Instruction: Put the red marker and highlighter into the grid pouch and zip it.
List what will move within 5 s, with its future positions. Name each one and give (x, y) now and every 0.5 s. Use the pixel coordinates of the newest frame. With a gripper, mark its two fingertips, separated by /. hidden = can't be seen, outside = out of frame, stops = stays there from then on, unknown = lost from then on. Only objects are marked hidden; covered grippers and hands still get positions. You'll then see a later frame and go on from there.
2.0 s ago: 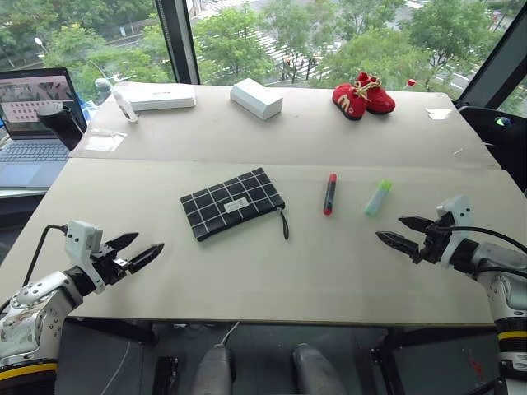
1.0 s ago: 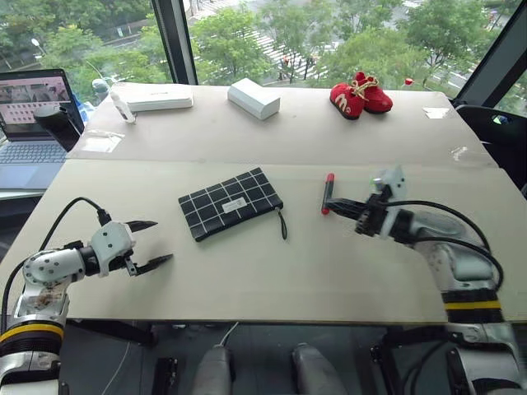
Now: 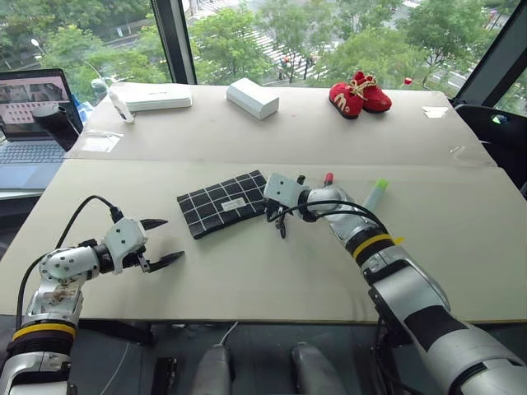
black grid pouch: (230, 204) (233, 205) (235, 205) (237, 202) (240, 197) (241, 198) (245, 197) (243, 196) (246, 193) (247, 195) (250, 196)
left gripper: (168, 221)/(185, 252) (192, 198)/(207, 231) (204, 201)/(217, 233) (217, 200)/(226, 227) (225, 211)/(226, 216) (231, 216)/(231, 219) (236, 212)/(234, 216) (235, 213)/(233, 217) (235, 209)/(233, 213) stops
right gripper: (263, 202)/(265, 198) (264, 204)/(267, 199) (266, 204)/(268, 199) (268, 202)/(270, 197) (272, 200)/(274, 195) (277, 160)/(291, 147) (273, 218)/(290, 203) (280, 211)/(295, 202) (286, 206)/(291, 200) (271, 207)/(276, 203) (241, 222)/(249, 212)

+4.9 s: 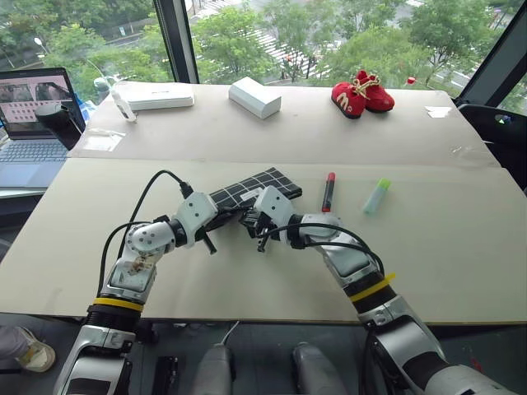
green highlighter: (378, 197) (378, 197) (378, 197) (378, 197) (374, 192) (353, 166) (320, 181) (317, 185) (318, 189) (300, 192) (266, 202)
left gripper: (238, 210)/(236, 214) (237, 208)/(236, 212) (239, 205)/(238, 209) (241, 201)/(241, 205) (240, 198)/(241, 202) (237, 197)/(238, 201) (236, 197)/(237, 201) (238, 200)/(238, 204) (239, 199)/(240, 203) (240, 203)/(240, 207) (240, 207)/(240, 211)
right gripper: (240, 219)/(246, 213) (243, 233)/(259, 208) (288, 221)/(307, 205) (333, 209)/(355, 202) (362, 198)/(378, 195) (350, 178)/(364, 172) (323, 191)/(331, 176) (320, 194)/(326, 178) (321, 198)/(327, 182) (303, 200)/(308, 184) (266, 209)/(270, 193)

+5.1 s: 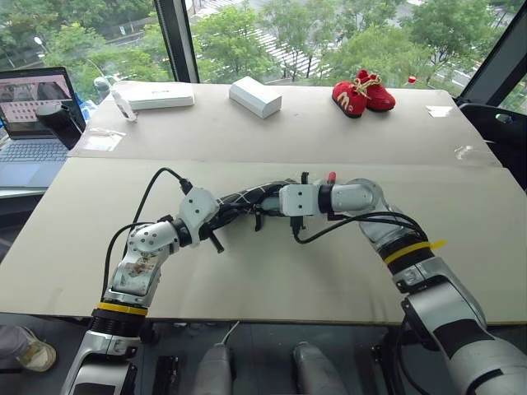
red marker: (329, 194) (329, 194) (329, 194) (329, 194) (328, 193) (320, 192) (326, 181) (305, 205) (297, 195) hidden (273, 197)
right gripper: (258, 211)/(262, 195) (286, 188)/(298, 172) (324, 158)/(346, 144) (322, 175)/(340, 166) (320, 192)/(335, 187) (317, 196)/(327, 192) (331, 189)/(337, 179) (312, 211)/(314, 200) (293, 201)/(295, 190) (266, 202)/(267, 193) (268, 206)/(278, 177)

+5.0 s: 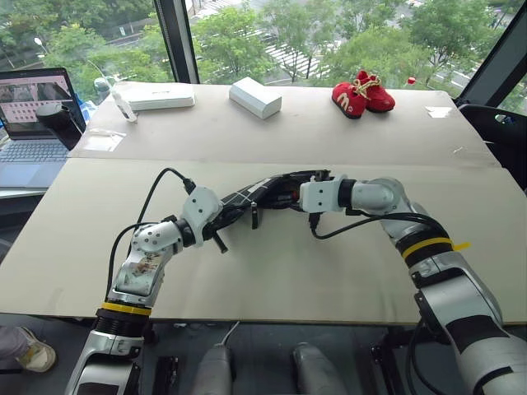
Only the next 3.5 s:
black grid pouch: (261, 196) (260, 196) (263, 196) (264, 196) (269, 197) (271, 198) (280, 205) (293, 215)
left gripper: (244, 206)/(245, 210) (244, 207)/(245, 211) (245, 206)/(246, 210) (247, 207)/(247, 211) (250, 209)/(251, 213) (251, 210)/(252, 214) (258, 212)/(258, 216) (269, 216)/(269, 220)
right gripper: (268, 206)/(278, 177) (302, 251)/(307, 231) (252, 233)/(263, 217) (263, 218)/(272, 208) (309, 209)/(313, 203) (331, 217)/(338, 208) (349, 237)/(364, 220) (376, 242)/(390, 223)

